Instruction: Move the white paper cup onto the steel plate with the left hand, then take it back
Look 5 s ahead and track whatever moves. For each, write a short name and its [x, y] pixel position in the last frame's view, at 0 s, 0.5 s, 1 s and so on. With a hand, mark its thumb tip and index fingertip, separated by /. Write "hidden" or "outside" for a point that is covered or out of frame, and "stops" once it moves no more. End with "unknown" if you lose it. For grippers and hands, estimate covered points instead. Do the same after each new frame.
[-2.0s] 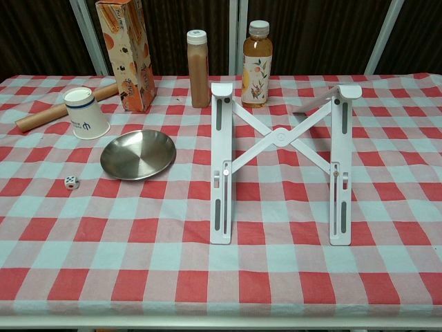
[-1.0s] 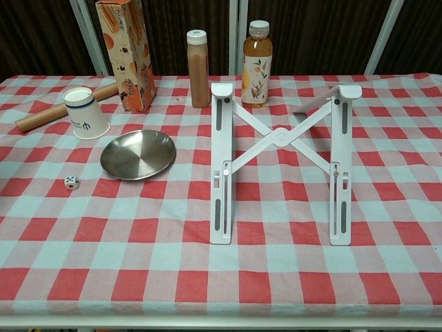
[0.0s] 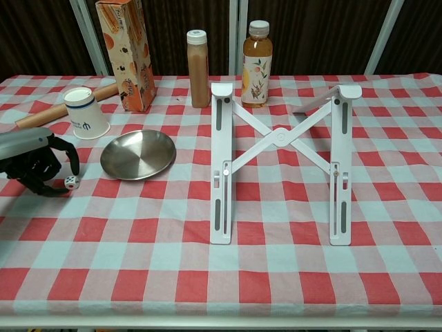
small white die: [72, 183] [75, 177] [91, 159] [118, 150] [122, 152] stops
left robot hand: [68, 191]/[76, 174] [74, 182]/[78, 171] [90, 164]/[95, 153] [116, 154]/[120, 142] [97, 139]/[109, 107] [65, 112]/[68, 78] [77, 106]/[75, 75] [68, 104]/[66, 78] [78, 111]/[75, 78] [87, 114]/[88, 91] [93, 105]/[89, 81]

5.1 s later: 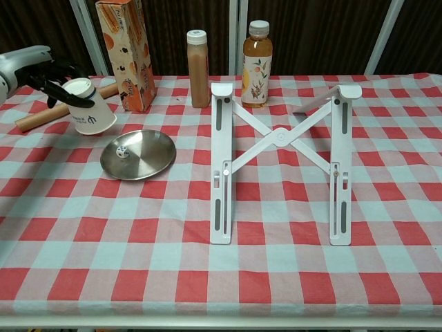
white paper cup: [88, 107] [117, 126] [121, 135] [127, 140] [128, 138] [124, 132] [130, 140] [131, 142] [132, 145] [129, 140] [122, 134]
round steel plate: [138, 155] [138, 155] [135, 154] [136, 155] [135, 154] [131, 152] stops
left robot hand: [93, 104]/[88, 79] [121, 124]/[122, 100] [126, 135]/[127, 110] [132, 141]/[134, 115] [132, 138]/[134, 112] [128, 132]/[129, 107] [134, 141]/[137, 116] [135, 143]/[139, 116] [136, 146]/[140, 120] [134, 141]/[136, 115] [127, 134]/[128, 108]

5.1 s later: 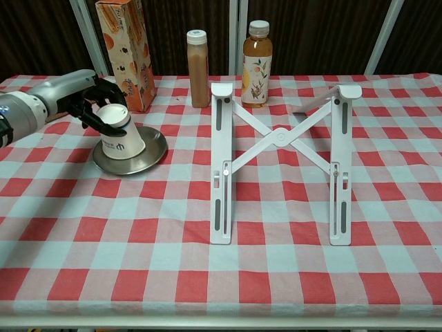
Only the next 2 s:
white paper cup: [120, 133] [121, 137] [102, 120] [51, 113] [51, 131]
left robot hand: [125, 133]/[126, 107] [126, 138]/[128, 112] [107, 120]/[106, 94] [57, 111]/[55, 81] [51, 122]/[55, 80]

